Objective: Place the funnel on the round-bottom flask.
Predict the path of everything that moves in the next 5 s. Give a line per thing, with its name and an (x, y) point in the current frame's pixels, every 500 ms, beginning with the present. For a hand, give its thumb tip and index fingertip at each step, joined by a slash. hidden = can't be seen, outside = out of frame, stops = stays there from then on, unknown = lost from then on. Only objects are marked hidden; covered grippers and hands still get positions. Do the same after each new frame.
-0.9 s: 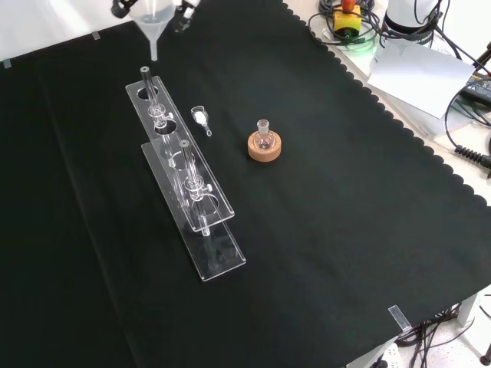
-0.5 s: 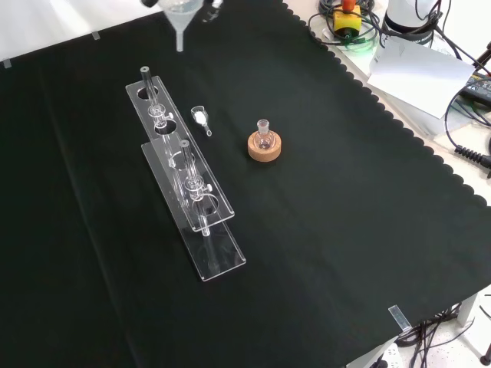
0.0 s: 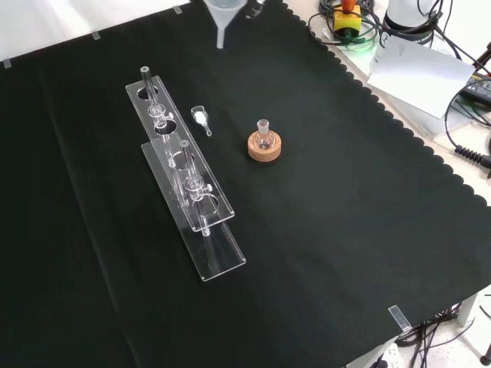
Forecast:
translucent plastic funnel: (224, 6) (258, 27) (271, 52) (272, 67) (272, 78) (270, 83) (267, 86) (264, 88) (262, 92) (263, 94) (265, 95)
white five-fingered robot hand: (251, 15)/(196, 0) (284, 35)/(230, 22) (296, 59)/(245, 49) (296, 74)/(246, 67) (295, 84)/(246, 79) (292, 90)/(245, 84) (289, 92)/(241, 88) (286, 95)/(239, 91) (284, 98)/(237, 93) (284, 100)/(237, 95) (286, 101)/(239, 97)

